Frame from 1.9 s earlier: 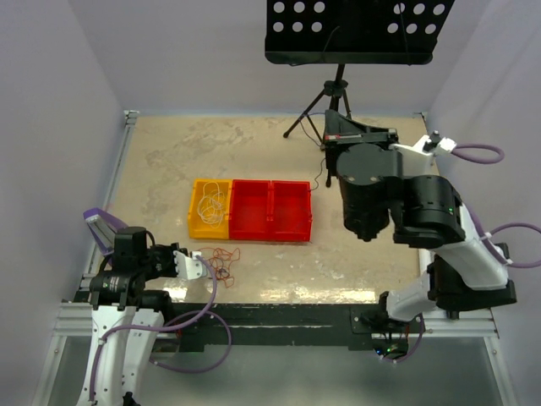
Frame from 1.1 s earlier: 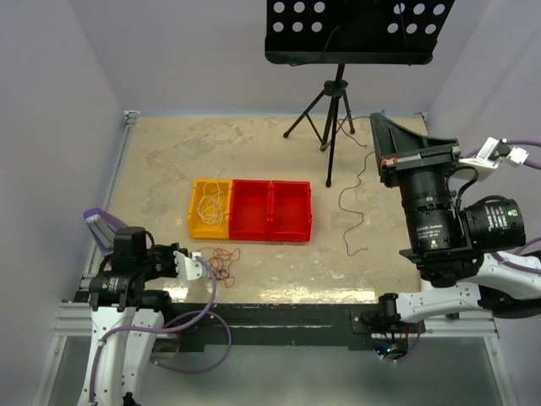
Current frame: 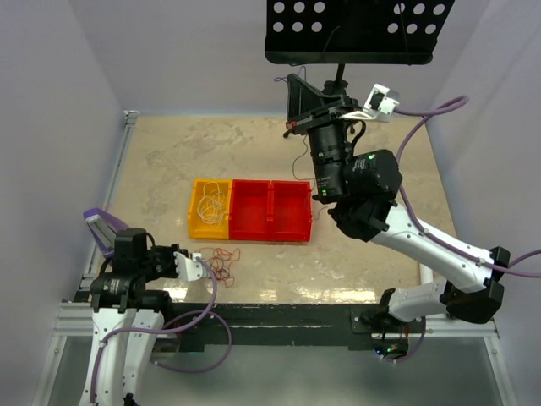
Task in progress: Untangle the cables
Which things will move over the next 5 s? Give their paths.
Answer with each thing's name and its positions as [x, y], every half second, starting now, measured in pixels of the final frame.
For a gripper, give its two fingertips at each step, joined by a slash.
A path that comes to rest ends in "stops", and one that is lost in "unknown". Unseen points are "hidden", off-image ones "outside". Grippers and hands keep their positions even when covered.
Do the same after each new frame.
purple cable: [301, 148] [277, 142] [271, 154] [276, 167] [281, 179] [287, 191] [299, 191] [290, 191] [283, 191] [283, 194] [279, 196]
robot's right gripper: [292, 74]/[292, 74] [280, 85]/[280, 85] [277, 107]/[277, 107] [317, 128]/[317, 128] [310, 133]/[310, 133] [300, 163]/[300, 163] [329, 168]/[329, 168] [299, 187]/[299, 187] [284, 203]/[284, 203] [277, 211]/[285, 212] [273, 197]/[294, 198]

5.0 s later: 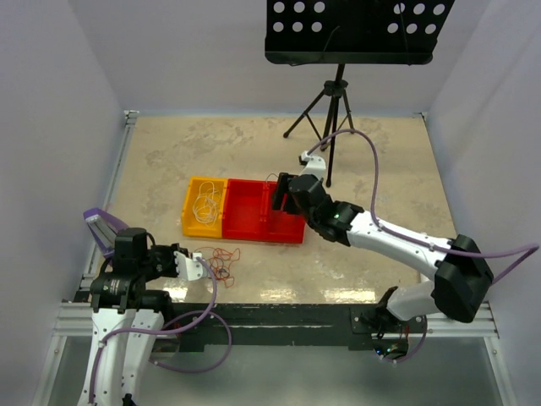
purple cable: [279, 196] [282, 203] [284, 208] stops
robot's right gripper: [273, 194]/[295, 196] [283, 178]/[304, 180] [269, 166]/[288, 167] [267, 171]/[282, 172] [261, 171]/[273, 172] [262, 173]/[273, 174] [263, 174]/[272, 175] [264, 179]/[272, 180] [265, 175]/[265, 175] [272, 187]/[272, 187] [275, 210]/[275, 210]

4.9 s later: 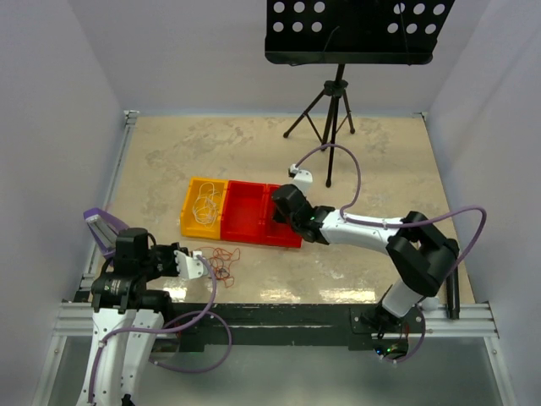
purple cable: [284, 210] [286, 206] [289, 201] stops
purple cable: [221, 270] [221, 270] [220, 267] [214, 257] [215, 264] [213, 266] [213, 264] [212, 261] [211, 260] [210, 260] [215, 281]
orange cable: [221, 263] [221, 263] [221, 261] [214, 256] [214, 260] [212, 261] [211, 259] [211, 256] [210, 255] [208, 253] [214, 277]
orange cable: [220, 261] [220, 261] [219, 260] [211, 254] [212, 257] [210, 258] [210, 256] [210, 253] [208, 251] [206, 250] [212, 275]
robot's left gripper: [182, 250]/[182, 250] [183, 246]/[183, 246] [187, 239]/[187, 239] [192, 228]/[192, 228] [191, 220]/[191, 220] [192, 224]/[192, 224] [191, 225]/[191, 225] [190, 222]/[190, 222] [184, 206]/[184, 206] [185, 212]/[185, 212] [197, 243]/[197, 243]
robot's right gripper: [276, 208]/[276, 208] [281, 205]/[281, 205] [288, 192]/[293, 193] [278, 176]/[299, 175] [250, 224]/[267, 212] [228, 247]/[243, 229] [225, 259]/[237, 244] [236, 253]/[250, 241] [238, 260]/[251, 249] [208, 279]/[219, 267] [230, 267]/[240, 256]

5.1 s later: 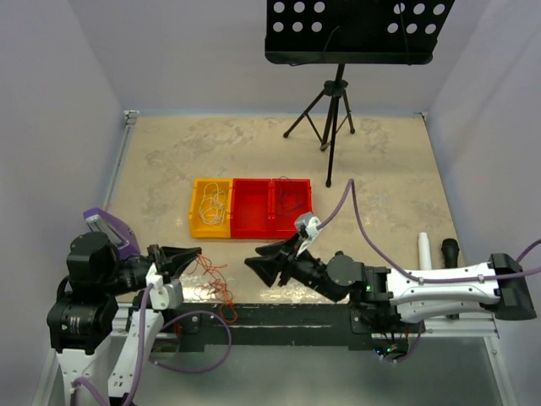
purple cable: [216, 287] [225, 284] [227, 285] [227, 286] [227, 286] [227, 286] [227, 286] [227, 285] [244, 263] [279, 217] [351, 186]
orange cable: [216, 283] [221, 287] [221, 287] [221, 288] [221, 288] [221, 288] [221, 288] [221, 287] [227, 269] [242, 234] [285, 215]
orange cable: [214, 282] [220, 286] [220, 286] [220, 287] [220, 288] [220, 288] [220, 288] [219, 286] [215, 274] [206, 251] [208, 247]
robot's left gripper: [201, 250]/[201, 250] [206, 264]/[206, 264] [210, 265]/[210, 265] [209, 267]/[209, 267] [208, 267]/[208, 268] [207, 267]/[207, 267] [207, 267]/[207, 267] [207, 267]/[207, 267] [204, 265]/[204, 265] [189, 243]/[189, 243] [181, 253]/[181, 253]
robot's right gripper: [244, 259]/[254, 249] [237, 271]/[249, 263] [230, 260]/[241, 252] [225, 264]/[234, 256] [220, 270]/[229, 260] [222, 272]/[231, 262] [223, 273]/[230, 264] [227, 276]/[231, 270] [230, 267]/[230, 267] [293, 192]/[293, 192] [378, 165]/[378, 165]

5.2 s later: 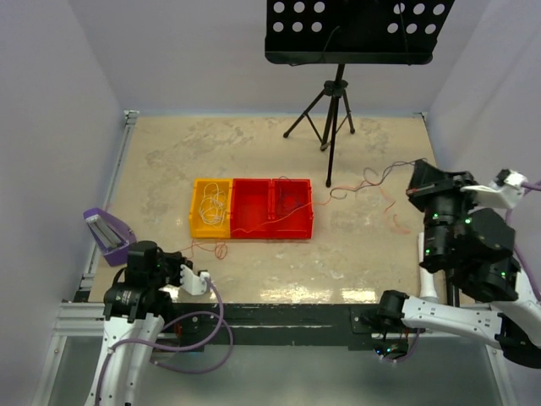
purple cable: [290, 200] [290, 200] [290, 200] [290, 200] [290, 200] [290, 200] [290, 200] [290, 200] [290, 200] [290, 205] [290, 211]
purple cable: [382, 178] [428, 164] [451, 155] [481, 150] [479, 164] [336, 172] [296, 174] [290, 178] [287, 189] [288, 201] [292, 212]
orange cable: [306, 211] [313, 211] [307, 216] [274, 236] [237, 261] [225, 247] [220, 241] [219, 241] [219, 243] [219, 246] [220, 249]
orange cable: [211, 250] [210, 249] [208, 248] [211, 248] [212, 244] [198, 220] [194, 216] [194, 220] [194, 224] [195, 228] [196, 232]
robot's left gripper: [180, 254]/[180, 254] [178, 254]/[178, 254] [174, 253]/[174, 253] [167, 251]/[167, 251] [167, 240]/[167, 240] [174, 196]/[174, 197] [173, 193]/[173, 193] [166, 193]/[167, 193] [169, 196]/[169, 197] [173, 199]/[173, 199] [175, 202]/[175, 202]
robot's right gripper: [418, 159]/[418, 159] [450, 155]/[450, 155] [482, 151]/[482, 151] outside outside [350, 158]/[350, 158] [308, 170]/[308, 170] [305, 179]/[305, 179] [300, 191]/[300, 191] [296, 198]/[299, 198] [290, 194]/[299, 194]

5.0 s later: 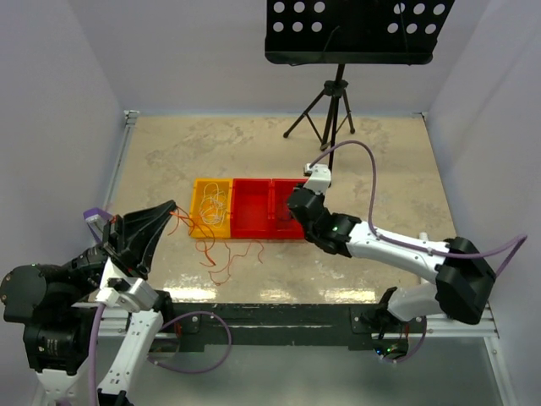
orange cable: [220, 249] [222, 249] [218, 250] [225, 239] [255, 216] [261, 213] [247, 194] [244, 167] [238, 170] [247, 166] [249, 178]
orange cable: [196, 233] [201, 229] [200, 228] [196, 223] [219, 217] [238, 264] [233, 267] stops
robot's left gripper: [174, 202]/[174, 202] [181, 202]/[181, 202] [180, 203]/[180, 203] [176, 204]/[176, 205] [183, 224]/[183, 224] [183, 226]/[190, 257] [189, 223]/[196, 255] [193, 228]/[198, 260] [190, 226]/[197, 257] stops
robot's right gripper: [294, 198]/[302, 198] [244, 216]/[255, 203] [223, 257]/[228, 241] [235, 226]/[235, 226] [276, 185]/[276, 185] [269, 169]/[269, 169] [263, 158]/[263, 158] [265, 102]/[265, 102] [247, 120]/[247, 120] [263, 115]/[263, 115] [269, 147]/[269, 147]

